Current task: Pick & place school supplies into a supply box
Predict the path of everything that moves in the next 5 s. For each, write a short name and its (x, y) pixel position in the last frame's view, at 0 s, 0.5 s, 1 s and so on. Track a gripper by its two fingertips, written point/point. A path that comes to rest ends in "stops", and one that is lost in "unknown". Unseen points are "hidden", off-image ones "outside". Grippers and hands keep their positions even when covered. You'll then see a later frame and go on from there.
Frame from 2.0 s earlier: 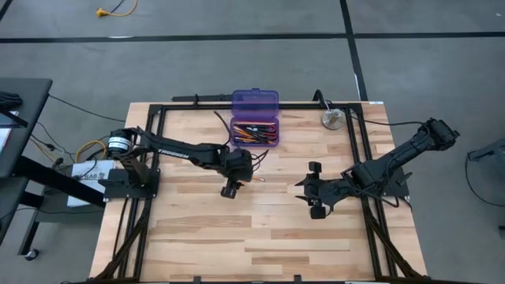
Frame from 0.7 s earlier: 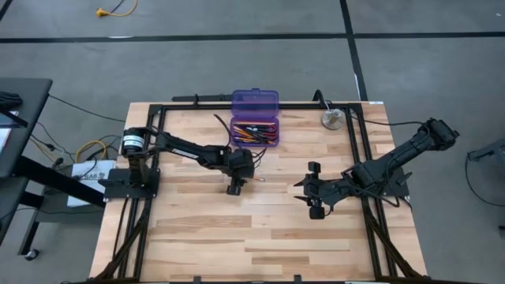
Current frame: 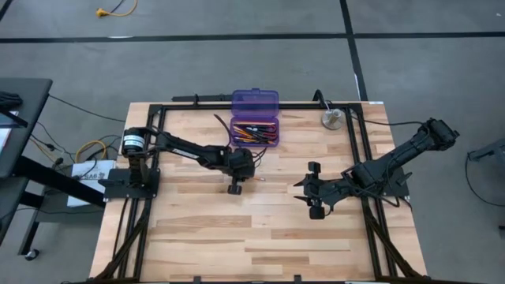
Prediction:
robot's left gripper: (245, 176)/(245, 176) (246, 177)/(246, 177) (247, 178)/(247, 178) (247, 178)/(247, 178) (248, 177)/(248, 177) (248, 175)/(248, 176) (243, 188)/(242, 191) (245, 180)/(242, 188) (244, 181)/(242, 189) (243, 183)/(242, 186) (243, 185)/(243, 185)

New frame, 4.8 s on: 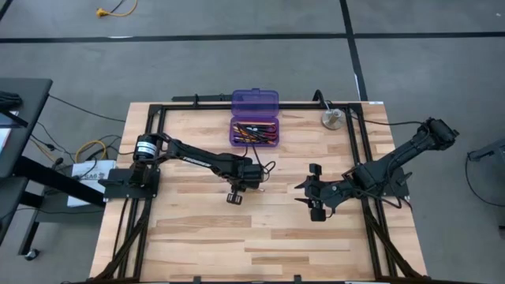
orange pencil: (249, 185) hidden hidden (252, 136) (253, 129) stops
robot's left gripper: (243, 184)/(243, 185) (243, 184)/(243, 184) (246, 171)/(246, 171) (252, 133)/(252, 133) (255, 126)/(255, 126) (252, 127)/(252, 131) (265, 143)/(264, 148) (236, 153)/(236, 159) (203, 155)/(203, 161) (200, 159)/(200, 164) (200, 159)/(200, 165)
robot's right gripper: (295, 199)/(295, 189) (295, 199)/(295, 189) (296, 199)/(296, 189) (296, 198)/(296, 189) (295, 195)/(296, 185) (295, 195)/(296, 186) (291, 193)/(292, 184) (284, 192)/(283, 183) (317, 181)/(315, 172) stops

